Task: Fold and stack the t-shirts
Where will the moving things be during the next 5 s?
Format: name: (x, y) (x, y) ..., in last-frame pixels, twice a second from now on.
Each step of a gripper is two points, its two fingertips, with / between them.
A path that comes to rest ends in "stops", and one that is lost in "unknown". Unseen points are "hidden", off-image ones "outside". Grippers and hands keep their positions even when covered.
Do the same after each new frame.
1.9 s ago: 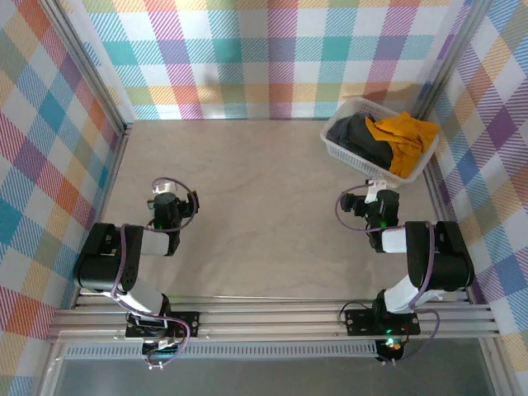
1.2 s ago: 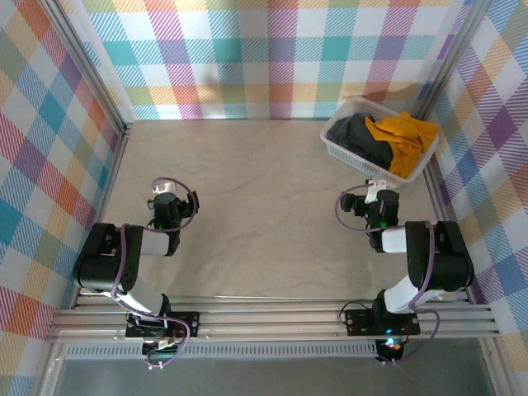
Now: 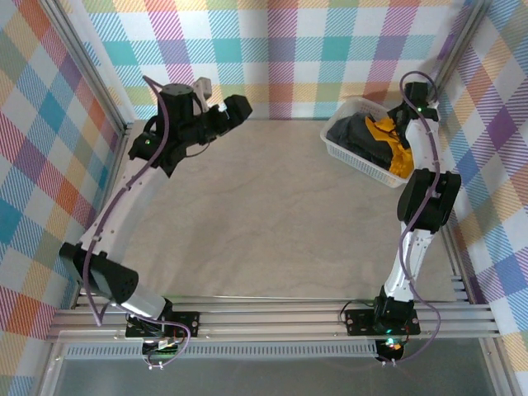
orange t-shirt: (402, 144) (392, 134) (343, 84) (277, 182) (263, 209) (263, 209) (263, 208) (261, 207) (259, 205) (240, 213) (208, 227)
robot's left gripper: (227, 121)/(248, 106) (220, 140)/(240, 127) (200, 150)/(224, 133) (173, 156)/(199, 138) (205, 217)/(225, 207) (263, 210)/(281, 203) (271, 224)/(284, 219) (261, 215)/(272, 214) (271, 248)/(292, 247) (272, 231)/(273, 231) (190, 196)/(191, 196)
robot's right gripper: (398, 118)/(408, 138) (394, 112)/(394, 112) (367, 18)/(368, 18) (270, 158)/(276, 159) (303, 200)/(316, 203) (298, 220)/(310, 225) (309, 221)/(317, 226) (312, 222)/(321, 228) (316, 206)/(324, 213) (315, 215)/(324, 222) (300, 200)/(309, 206)

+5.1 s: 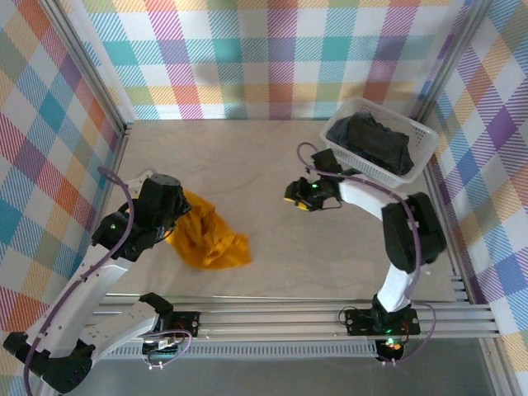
orange t-shirt: (202, 229) (190, 235) (269, 158) (266, 178) (256, 176) (257, 177) (262, 174) (275, 174) (298, 179) (307, 186) (307, 190)
robot's left gripper: (178, 198)/(178, 198) (191, 191)/(191, 191) (251, 119)/(252, 119) (232, 135)/(233, 134) (204, 129)/(216, 117) (212, 214)/(219, 207) (225, 208)/(227, 206) (242, 211)/(246, 206) (241, 208)/(246, 202) (254, 199)/(261, 192) (253, 202)/(263, 193)
robot's right gripper: (286, 198)/(295, 204) (248, 228)/(260, 231) (303, 179)/(314, 186) (311, 181)/(322, 188) (302, 209)/(315, 216) (301, 205)/(313, 211) (312, 179)/(312, 179) (326, 140)/(326, 140) (350, 137)/(350, 137) (352, 155)/(352, 156) (299, 206)/(317, 207)

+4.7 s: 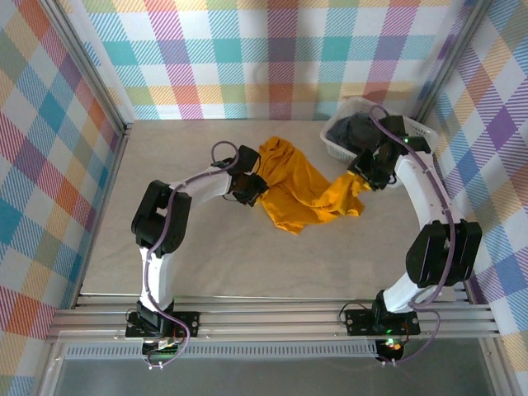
robot's left gripper: (258, 199)/(265, 193) (242, 198)/(253, 188) (223, 212)/(232, 203) (223, 213)/(231, 204) (221, 217)/(228, 208) (223, 216)/(230, 209) (252, 216)/(261, 209) (273, 218)/(286, 212) (280, 206)/(281, 206) (258, 212)/(258, 212) (245, 217)/(256, 212)
robot's right gripper: (352, 172)/(363, 181) (285, 216)/(300, 214) (279, 215)/(282, 214) (274, 216)/(287, 213) (277, 217)/(281, 216) (281, 208)/(281, 208) (303, 190)/(303, 190) (305, 188)/(305, 188) (306, 187)/(306, 187) (296, 189)/(296, 189) (293, 197)/(293, 197)

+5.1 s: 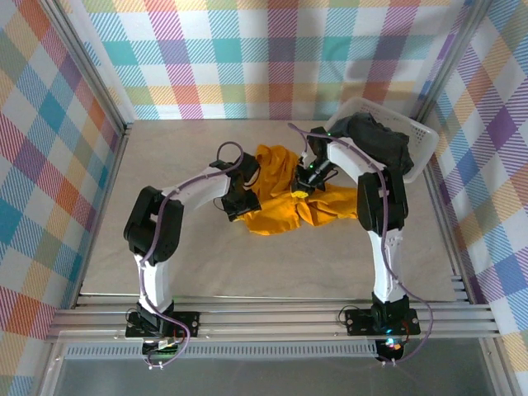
orange t-shirt: (303, 196) (303, 196) (284, 200) (265, 204) (264, 204) (267, 203) (268, 199) (266, 194) stops
robot's left gripper: (240, 218)/(254, 212) (244, 231)/(257, 228) (193, 226)/(193, 226) (175, 228)/(175, 228) (177, 229)/(177, 229) (177, 226)/(177, 226) (174, 220)/(175, 220) (170, 205)/(171, 204) (173, 204)/(174, 203) stops
robot's right gripper: (294, 196)/(295, 196) (304, 196)/(314, 200) (342, 204)/(352, 210) (327, 218)/(338, 226) (322, 231)/(322, 231) (332, 199)/(332, 199) (340, 155)/(340, 155) (319, 146)/(331, 150) (315, 221)/(328, 226) (309, 220)/(320, 223) (316, 223)/(317, 223)

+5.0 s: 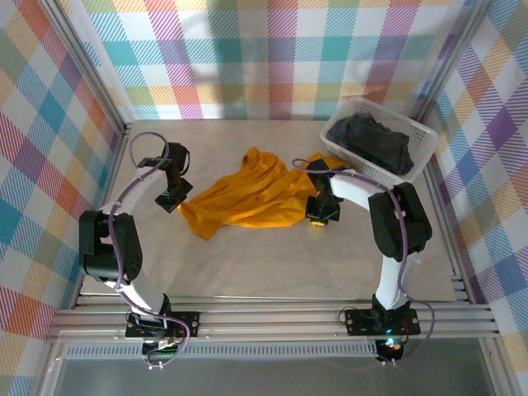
orange t-shirt: (265, 194) (269, 197) (269, 197) (269, 198) (268, 192) (263, 159) (219, 155) (203, 134) (212, 96) (215, 95) (209, 152)
robot's left gripper: (175, 202)/(176, 202) (176, 201)/(176, 201) (176, 201)/(177, 201) (178, 201)/(179, 201) (181, 194)/(182, 193) (148, 121)/(148, 121) (68, 83)/(68, 82) (98, 54)/(98, 54) (116, 45)/(116, 44) (129, 129)/(129, 128) (182, 215)/(186, 199)
robot's right gripper: (316, 223)/(317, 223) (350, 228)/(350, 228) (342, 234)/(356, 240) (340, 237)/(352, 243) (336, 201)/(336, 201) (329, 112)/(329, 112) (360, 80)/(360, 80) (325, 74)/(325, 74) (303, 50)/(303, 50) (330, 101)/(330, 101) (319, 179)/(329, 186)

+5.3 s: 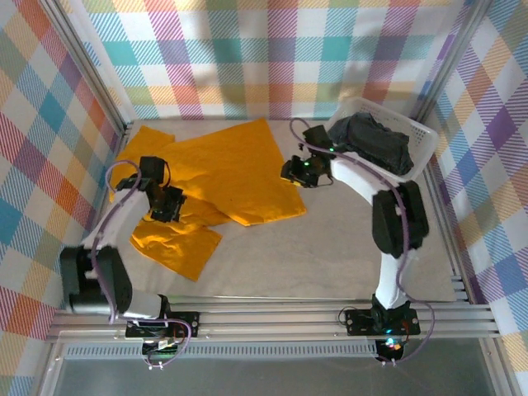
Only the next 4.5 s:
orange t-shirt: (206, 186) (219, 189) (231, 192) (241, 194) stops
white plastic basket: (380, 142) (380, 142) (380, 142) (380, 142) (380, 142) (394, 141) stops
dark grey t-shirt: (371, 143) (371, 143) (371, 143) (371, 143) (372, 143) (385, 144) stops
robot's left gripper: (180, 214)/(183, 206) (205, 204)/(209, 198) (232, 204)/(239, 197) (190, 192)/(197, 183) (174, 201)/(180, 193) (177, 179)/(183, 170) (174, 210)/(181, 202) (190, 283)/(201, 272) (202, 285)/(207, 279) (195, 281)/(195, 281)
robot's right gripper: (284, 176)/(292, 180) (287, 186)/(293, 189) (326, 199)/(334, 203) (318, 187)/(328, 193) (306, 169)/(317, 174) (318, 136)/(328, 143) (316, 139)/(326, 145) (317, 187)/(328, 194) (328, 221)/(341, 229) (339, 229)/(349, 237)

